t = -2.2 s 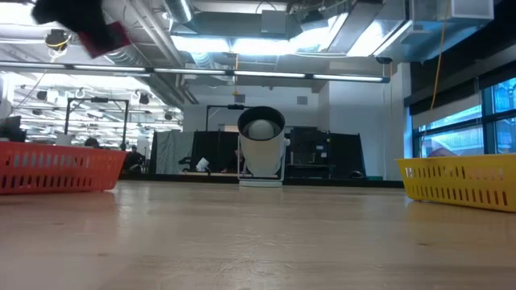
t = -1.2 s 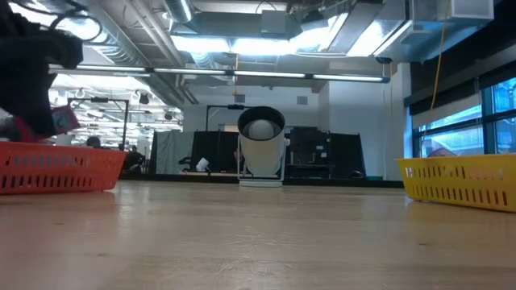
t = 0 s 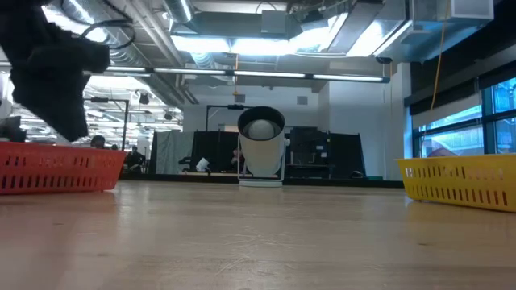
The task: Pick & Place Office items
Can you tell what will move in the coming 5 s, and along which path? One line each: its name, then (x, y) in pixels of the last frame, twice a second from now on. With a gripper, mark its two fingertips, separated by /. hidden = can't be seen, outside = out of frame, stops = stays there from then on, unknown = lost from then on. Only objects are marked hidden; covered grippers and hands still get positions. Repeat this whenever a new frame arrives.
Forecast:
robot's left gripper: (76, 141)/(85, 138) (40, 35)/outside outside outside outside outside outside (20, 107)/outside outside outside outside

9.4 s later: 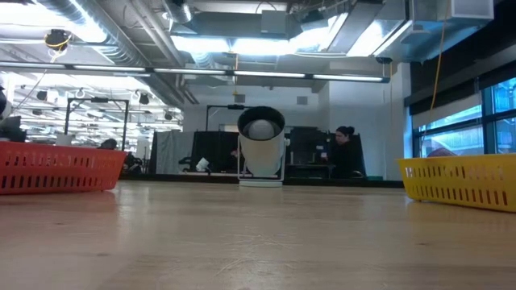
white box: hidden hidden hidden (391, 34) (409, 63) (431, 100) (447, 129) (443, 125) (438, 122) (443, 131) (449, 140)
robot's left gripper: outside outside outside (145, 4)/outside (147, 34)/(137, 14) (147, 18)/outside (146, 20)/outside (147, 23)/(134, 1) (146, 33)/(133, 11) (145, 36)/(132, 14) (143, 36)/(129, 14)
robot's right gripper: outside outside outside (380, 26)/(381, 34) (402, 62)/(402, 70) (433, 105)/(434, 114) (453, 136)/(458, 143) (445, 140)/(451, 147) (437, 120)/(443, 128) (450, 141)/(458, 148) (443, 133)/(455, 148)

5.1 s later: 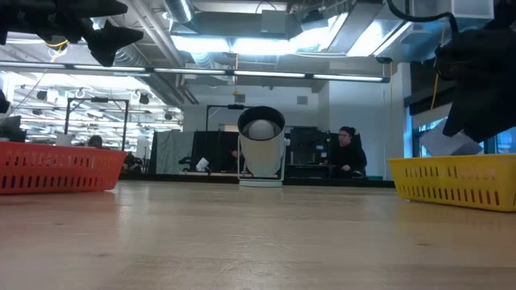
white box: (450, 142) (442, 156) stops
robot's left gripper: (143, 37)/(129, 14) (141, 34)/(125, 10) (143, 38)/(130, 15) (140, 16)/outside (134, 18)/(125, 1) (143, 43)/(134, 29) (143, 48)/(134, 33) (145, 59)/(141, 49) (149, 76)/(148, 69) (149, 94)/(147, 89) (148, 96)/(148, 91)
robot's right gripper: (445, 135)/(457, 149) (443, 132)/(456, 142) (416, 114)/(429, 122) outside/(401, 3) outside outside outside (429, 10)/(429, 10) (406, 41)/(406, 41) (415, 44)/(415, 44) (394, 67)/(393, 68)

